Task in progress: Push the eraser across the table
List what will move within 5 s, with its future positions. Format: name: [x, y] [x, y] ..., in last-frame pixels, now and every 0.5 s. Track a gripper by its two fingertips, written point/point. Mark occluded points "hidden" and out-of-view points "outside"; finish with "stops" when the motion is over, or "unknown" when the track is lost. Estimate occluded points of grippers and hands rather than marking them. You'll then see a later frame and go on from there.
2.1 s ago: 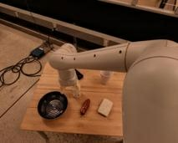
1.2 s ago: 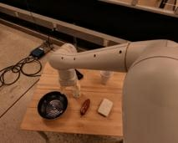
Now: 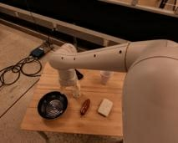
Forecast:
robot's right gripper: [62, 94]/[79, 92] [65, 91]/[81, 89] [68, 86]/[83, 84] [68, 82]/[82, 79] [69, 79]/[82, 75] [69, 78]/[82, 76] [70, 75]/[82, 74] [70, 74]/[82, 74] [69, 73]/[81, 73] [67, 72]/[79, 72] [66, 72]/[78, 71]

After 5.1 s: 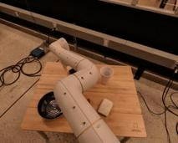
black eraser: [76, 74] [76, 74] [78, 75] hidden hidden hidden hidden hidden [95, 80] hidden hidden
robot's right gripper: [66, 72]/[78, 71] [68, 74]/[79, 73] [72, 74]/[83, 73] [78, 74]/[89, 73] [82, 74]/[93, 74] [86, 77]/[98, 77] [90, 81]/[102, 82] [90, 84]/[102, 85] [86, 81]/[98, 84] [86, 75]/[98, 78] [85, 72]/[96, 75]

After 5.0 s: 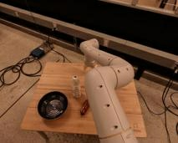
black eraser: hidden hidden hidden hidden hidden [95, 88] [95, 88] [97, 89] [99, 92] [101, 95] [101, 95]
robot's right gripper: [85, 72]/[96, 75] [84, 70]/[95, 73] [83, 70]/[94, 73] [83, 72]/[94, 76] [84, 76]/[96, 80] [84, 79]/[96, 83] [83, 78]/[95, 82] [83, 81]/[95, 85] [86, 84]/[98, 88] [87, 87]/[100, 91] [89, 87]/[102, 91]

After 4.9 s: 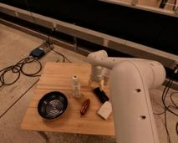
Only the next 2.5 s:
robot's right gripper: [89, 88]/[102, 91] [89, 88]/[102, 91] [91, 91]/[104, 93] [90, 93]/[104, 96] [94, 94]/[108, 96] [97, 94]/[110, 96]

